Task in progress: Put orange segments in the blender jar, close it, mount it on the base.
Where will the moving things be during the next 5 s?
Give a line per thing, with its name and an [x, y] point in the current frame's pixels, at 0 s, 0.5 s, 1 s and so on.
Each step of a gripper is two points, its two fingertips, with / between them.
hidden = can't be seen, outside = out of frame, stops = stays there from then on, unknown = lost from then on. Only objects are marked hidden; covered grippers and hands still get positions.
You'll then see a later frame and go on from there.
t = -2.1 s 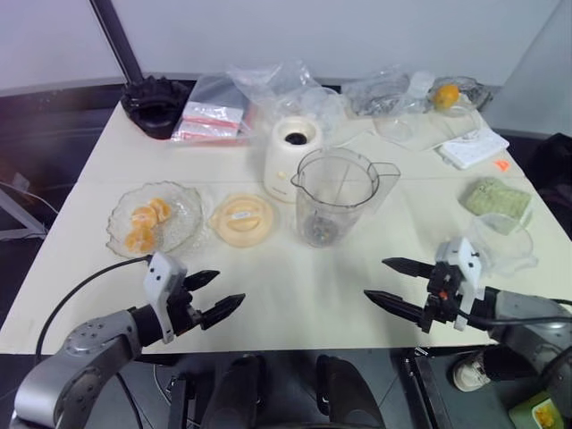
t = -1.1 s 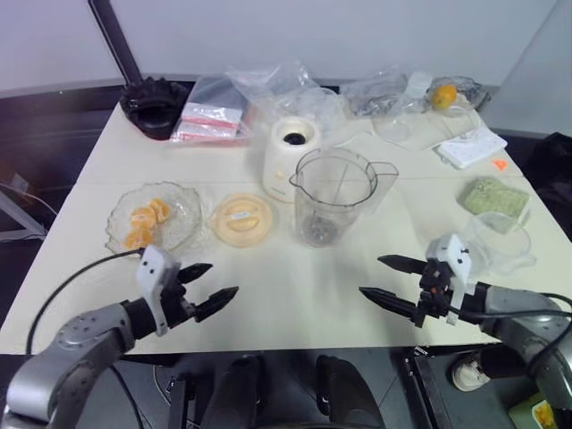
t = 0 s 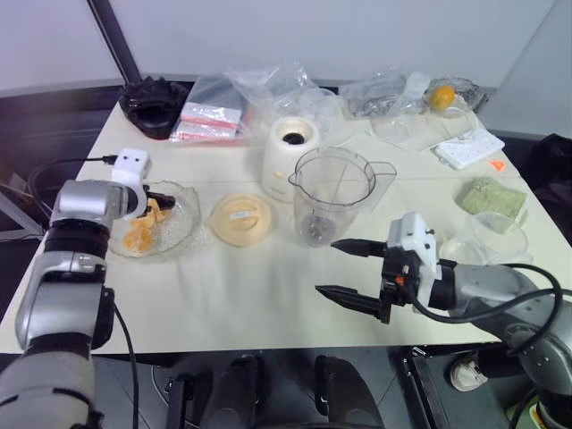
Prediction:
peeled orange half: [143, 217] [146, 218] [147, 217] [140, 209] [146, 165] [243, 93] [355, 130] [344, 199] [332, 226] stops
small orange segment: [158, 209] [160, 208] [167, 209] [176, 212] [180, 210] [187, 207] stops
clear plastic measuring cup: [486, 246] [487, 246] [487, 246] [485, 245] [491, 248] [500, 252] [494, 249] stops
clear blender jar: [331, 196] [332, 196] [332, 196] [331, 196] [336, 196] [344, 197] [339, 197] stops
left gripper: [175, 201]/[147, 189] [171, 220]/[147, 207] [169, 219]/[149, 207] [156, 215]/[144, 203] [164, 177]/[148, 163] [263, 110]/[241, 91] [371, 145]/[358, 125] [371, 171]/[364, 142] [346, 144]/[332, 109] [295, 228]/[285, 187] [299, 255]/[287, 213]
right gripper: [315, 287]/[330, 244] [316, 283]/[333, 243] [314, 282]/[332, 242] [315, 282]/[334, 242] [334, 272]/[354, 233] [377, 221]/[406, 189] [386, 223]/[422, 196] [385, 228]/[423, 203] [400, 241]/[443, 226] [453, 268]/[502, 267] [495, 276]/[542, 279]

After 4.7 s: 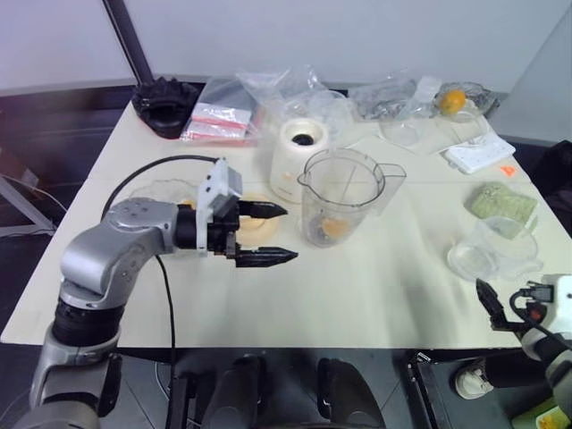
peeled orange half: [335, 228] [333, 226] [327, 225] [325, 224] stops
clear plastic measuring cup: [494, 249] [490, 248] [482, 242] [479, 239] [478, 236] [479, 237] [481, 235] [487, 206] [479, 128] [446, 101] [410, 117]
peach blender lid: [249, 219] [247, 220] [242, 221] [239, 221] stops
clear blender jar: [340, 198] [337, 197] [330, 196] [326, 196] stops
left gripper: [299, 255]/[288, 212] [300, 255]/[287, 214] [297, 258]/[284, 217] [294, 259]/[281, 218] [295, 258]/[281, 217] [297, 257]/[284, 216] [298, 260]/[284, 219] [288, 253]/[275, 212] [271, 237]/[259, 198] [264, 231]/[251, 194] [265, 233]/[250, 197]
right gripper: [477, 279]/[527, 282] [507, 274]/[551, 278] [512, 265]/[551, 266] [507, 260]/[546, 259] [504, 251]/[540, 250] [498, 252]/[527, 247] [504, 244]/[520, 240] [512, 214]/[523, 210] [511, 136]/[521, 131] [477, 105]/[487, 99] [438, 117]/[445, 111]

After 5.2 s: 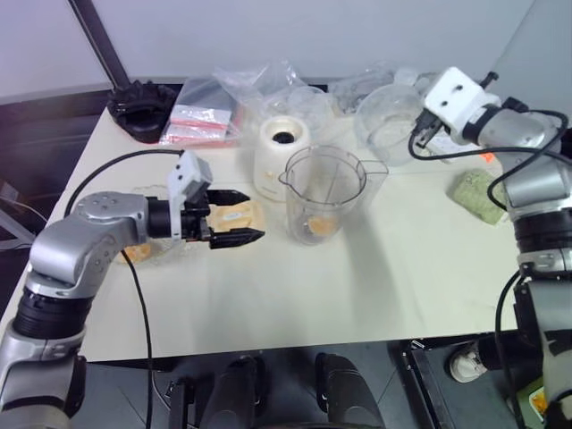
clear plastic measuring cup: [395, 124] [385, 124] [380, 123] [380, 120] [379, 117] [428, 120] [504, 155] [499, 185] [494, 215] [490, 225] [493, 226]
left gripper: [265, 233]/[250, 198] [267, 234]/[252, 199] [268, 234]/[252, 199] [269, 232]/[253, 198] [270, 231]/[254, 196] [272, 233]/[257, 198] [276, 238]/[262, 203] [278, 243]/[265, 208] [280, 249]/[268, 213] [279, 249]/[268, 213] [276, 244]/[264, 209]
right gripper: [422, 122]/[429, 115] [414, 118]/[421, 111] [409, 114]/[415, 107] [408, 111]/[415, 104] [408, 108]/[414, 101] [450, 126]/[459, 120] [521, 169]/[531, 165] [514, 199]/[525, 197] [508, 229]/[518, 229] [498, 245]/[528, 248] [497, 251]/[535, 256]

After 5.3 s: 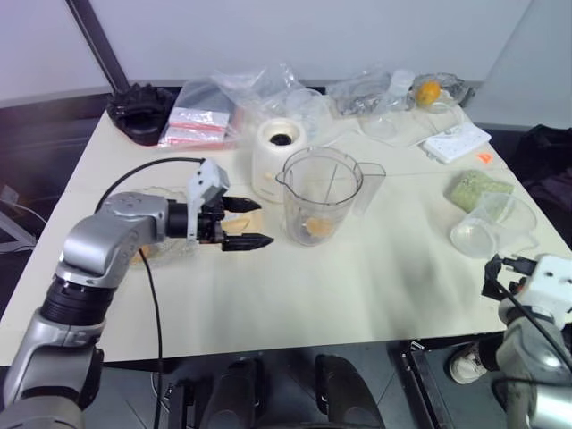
peeled orange half: [317, 226] [332, 228] [336, 228] [336, 228] [336, 228] [336, 228] [334, 227] [331, 226] stops
clear plastic measuring cup: [494, 226] [513, 238] [516, 240] [516, 240] [516, 240] [516, 240] [512, 238] [507, 234] [505, 235] stops
peach blender lid: [231, 221] [243, 220] [246, 218] [248, 206] [250, 191] [261, 139] [307, 104] [354, 138] [344, 166] [342, 170] [345, 172]
clear blender jar: [320, 196] [336, 197] [341, 198] [342, 198] [342, 198] [343, 198] [339, 197] [334, 197] stops
left gripper: [274, 240]/[262, 206] [263, 216]/[252, 185] [248, 229]/[244, 199] [248, 215]/[245, 192] [253, 193]/[249, 180] [264, 140]/[260, 129] [309, 106]/[307, 91] [358, 140]/[359, 122] [349, 167]/[351, 152] [345, 170]/[348, 155] [348, 173]/[349, 158]
right gripper: [496, 255]/[539, 261] [438, 271]/[488, 266] [413, 257]/[458, 244] [404, 248]/[448, 236] [397, 243]/[441, 231] [396, 234]/[439, 223] [396, 226]/[439, 217] [392, 225]/[437, 220] [389, 223]/[434, 219] [382, 214]/[425, 208] [371, 218]/[413, 213]

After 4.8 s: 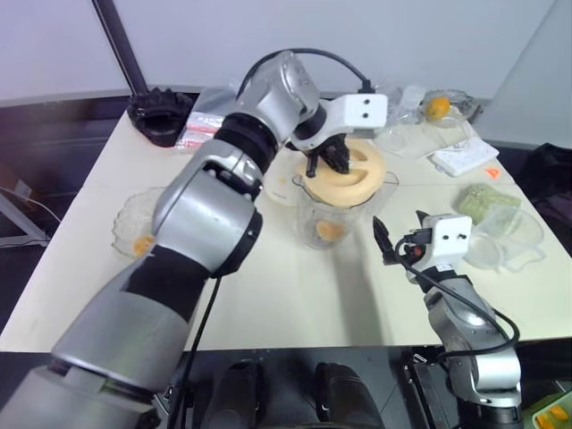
peach blender lid: [343, 172] [347, 172] [331, 188] [328, 187] [323, 188] [323, 188] [326, 188] [326, 186] [322, 183] [322, 181] [333, 178]
clear blender jar: [333, 200] [335, 201] [330, 203] [328, 203] [323, 204] [323, 204] [325, 205] [325, 205] [321, 202] [321, 200] [330, 200]
left gripper: [347, 173]/[349, 157] [350, 173]/[350, 158] [335, 189]/[337, 175] [333, 189]/[334, 174] [327, 189]/[329, 175] [328, 189]/[329, 175] [331, 187]/[331, 174] [336, 180]/[334, 162] [344, 161]/[340, 133] [340, 149]/[334, 114] [298, 203]/[286, 172]
right gripper: [374, 215]/[416, 210] [366, 221]/[408, 217] [370, 221]/[412, 216] [363, 206]/[399, 197] [364, 199]/[380, 196] [364, 200]/[377, 196] [365, 200]/[377, 196] [365, 198]/[376, 195] [362, 194]/[373, 190] [363, 191]/[373, 187] [370, 191]/[381, 187]

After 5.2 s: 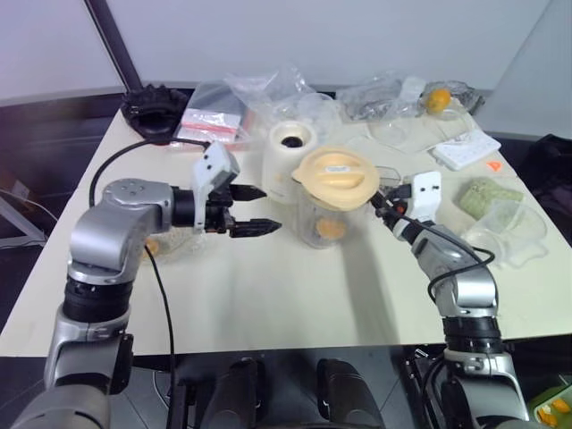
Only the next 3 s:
peeled orange half: [331, 228] [379, 120] [311, 109] [288, 110] [287, 122] stops
clear plastic measuring cup: [503, 234] [498, 228] hidden hidden [496, 223] stops
peach blender lid: [338, 177] [392, 27] [310, 14] [280, 17] [280, 34] [282, 39] [282, 39]
clear blender jar: [333, 199] [383, 79] [307, 71] [283, 75] [282, 85] stops
left gripper: [282, 225]/[267, 195] [250, 194]/[228, 167] [223, 183]/[196, 158] [213, 179]/[184, 156] [210, 177]/[180, 156] [227, 186]/[199, 166] [240, 192]/[214, 173]
right gripper: [374, 191]/[383, 187] [434, 62]/[446, 55] [355, 48]/[366, 42] [328, 48]/[339, 43] [325, 65]/[339, 60] [328, 97]/[350, 88] [330, 119]/[357, 107]

